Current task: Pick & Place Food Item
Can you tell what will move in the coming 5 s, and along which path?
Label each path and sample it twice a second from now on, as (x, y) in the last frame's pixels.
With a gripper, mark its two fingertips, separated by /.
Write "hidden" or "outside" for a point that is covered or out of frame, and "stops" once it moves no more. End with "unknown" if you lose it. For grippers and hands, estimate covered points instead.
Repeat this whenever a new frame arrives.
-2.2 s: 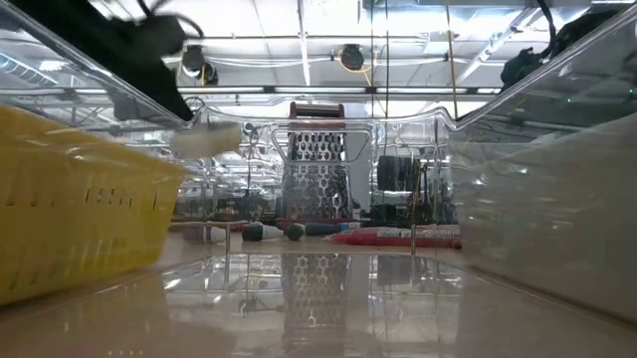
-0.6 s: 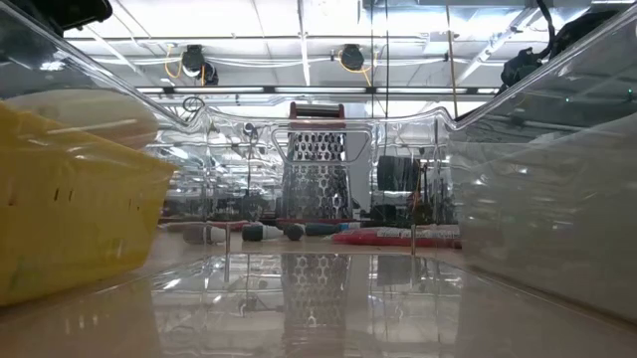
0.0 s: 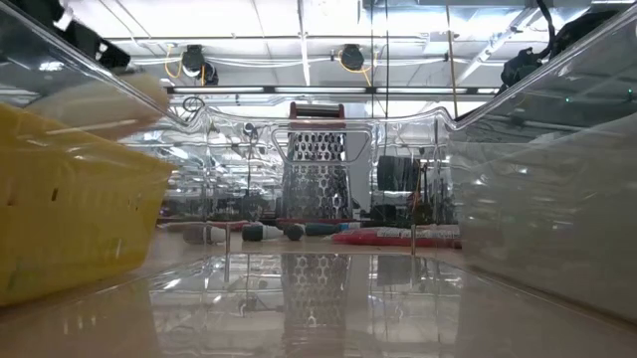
toy hot dog bun: (96, 109) (66, 62) (55, 53) (57, 69) (79, 112) (76, 148) (48, 159) stops
robot's left gripper: (124, 101)/(118, 99) (97, 61)/(84, 53) (89, 65)/(75, 55) (91, 83)/(79, 74) (113, 107)/(82, 86) (119, 96)/(73, 66) (118, 11)/outside (185, 3)/outside (196, 75)/(192, 62) (194, 91)/(199, 83) (194, 89)/(200, 81)

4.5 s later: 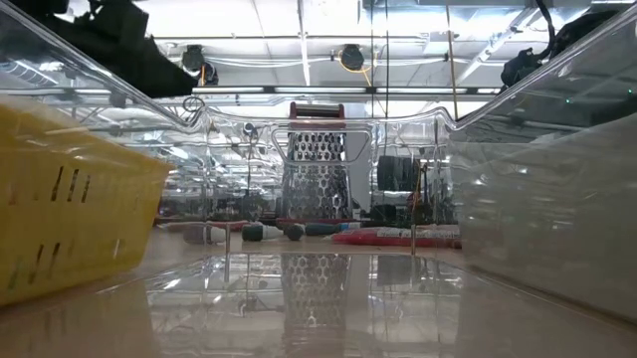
red pasta packet: (404, 237) (404, 237) (404, 237) (404, 237) (404, 237) (404, 237) (404, 237) (404, 237) (404, 237) (404, 237) (407, 221)
robot's right gripper: (458, 130)/(457, 139) (457, 128)/(457, 137) (458, 129)/(457, 138) (458, 129)/(457, 138) (458, 129)/(457, 138) (457, 130)/(457, 138) (459, 135)/(459, 145) (470, 159)/(467, 163) (508, 200)/(500, 195) (510, 221)/(503, 211) (501, 218)/(499, 215)

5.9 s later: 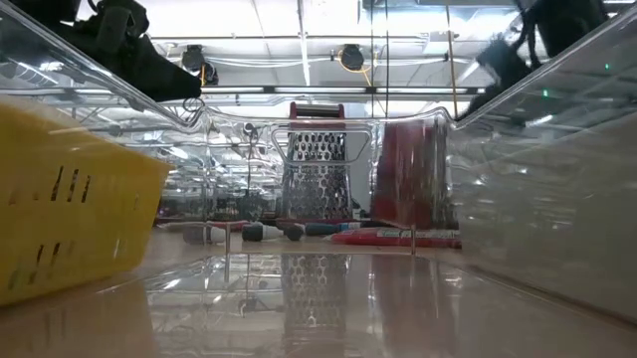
red pasta packet: (414, 175) (402, 132) (392, 98) (390, 102) (388, 105) (386, 108) (386, 108) (387, 110) (381, 103) (355, 52) hidden
robot's left gripper: (202, 92)/(202, 84) (203, 90)/(203, 81) (205, 73)/(207, 59) (225, 76)/(230, 59) (306, 69)/(312, 38) (365, 65)/(375, 37) (384, 43)/(392, 15) (384, 48)/(390, 30) (386, 40)/(387, 40) outside outside
robot's right gripper: (434, 119)/(434, 119) (437, 47)/(437, 47) (437, 48)/(437, 48) (431, 58)/(431, 58) (430, 59)/(430, 59) (431, 57)/(431, 57) (431, 58)/(431, 58) (431, 58)/(431, 58) (431, 58)/(431, 58) (439, 40)/(432, 50) (455, 1)/(434, 33)

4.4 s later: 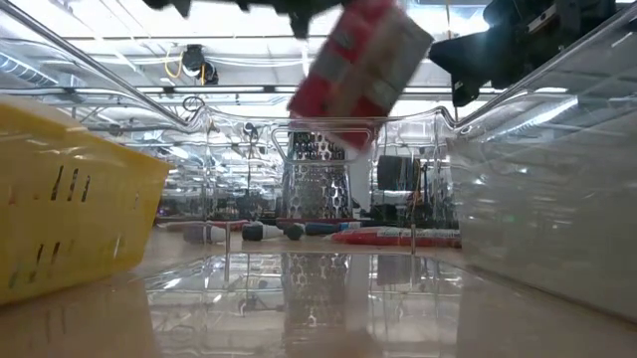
red pasta packet: (360, 71) hidden hidden (312, 14) (340, 78) (364, 97) (344, 190) (323, 283) stops
robot's left gripper: outside outside outside outside outside outside outside outside outside (212, 51)/(223, 36) (204, 129)/(217, 126)
robot's right gripper: (434, 48)/(431, 52) (453, 8)/(433, 38) outside/(439, 11) outside/(440, 4) outside/(440, 4) outside/(440, 6) outside/(441, 2) outside/(441, 2) outside/(441, 2) outside/(438, 13) (453, 5)/(436, 29)

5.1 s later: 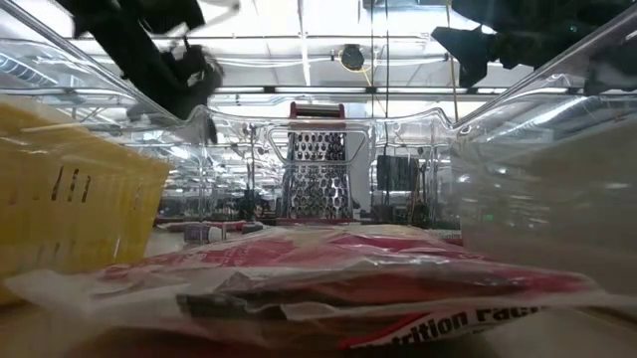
red pasta packet: (203, 227) (203, 227) (209, 226) (218, 224) (222, 209) (238, 156) (276, 67) (302, 7) (295, 4) stops
robot's left gripper: (200, 145)/(214, 143) (177, 205)/(199, 210) (178, 227)/(194, 234) (185, 232)/(191, 234) (193, 227)/(194, 227) (201, 155)/(201, 155) (237, 8)/(237, 8) outside outside outside outside
robot's right gripper: (453, 6)/(436, 29) (448, 19)/(432, 40) (446, 23)/(431, 44) (446, 23)/(431, 44) (447, 22)/(431, 45) (447, 22)/(431, 45) outside/(439, 10) outside outside outside outside

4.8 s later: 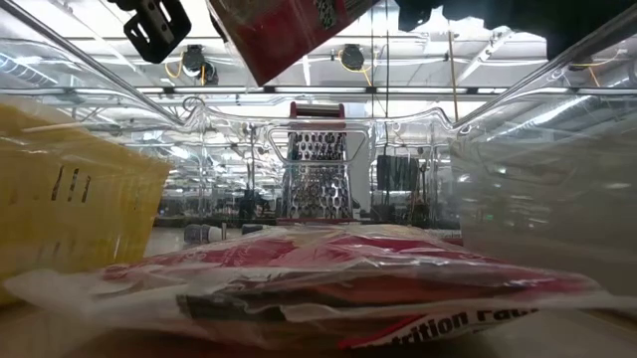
red pasta packet: (293, 8) (293, 8) (344, 6) (334, 28) (323, 57) (340, 87) (348, 132) (342, 244) stops
robot's left gripper: outside outside (228, 11)/outside (230, 52)/(239, 39) (237, 65)/(248, 53) (242, 73)/(254, 61) (243, 78)/(256, 64) (245, 81)/(256, 64) (246, 82)/(256, 64) (247, 91)/(258, 74) (248, 117)/(261, 104)
robot's right gripper: outside outside outside outside outside (402, 2)/(401, 2) outside outside (443, 20)/(423, 46) (451, 153)/(449, 153) (471, 192)/(467, 194)

